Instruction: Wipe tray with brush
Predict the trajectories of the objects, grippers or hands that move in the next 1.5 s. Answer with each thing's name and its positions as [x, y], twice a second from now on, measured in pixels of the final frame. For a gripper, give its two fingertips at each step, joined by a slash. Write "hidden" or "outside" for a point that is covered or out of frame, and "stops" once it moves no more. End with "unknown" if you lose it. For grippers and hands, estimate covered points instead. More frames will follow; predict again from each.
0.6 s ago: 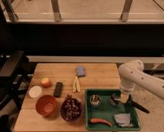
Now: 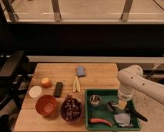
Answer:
black-handled dish brush: [125, 110] [137, 108] [131, 103] [121, 106]
robot's right gripper: [122, 106]/[122, 105] [133, 104]/[133, 103] [128, 100]/[128, 99] [118, 101]/[118, 100]

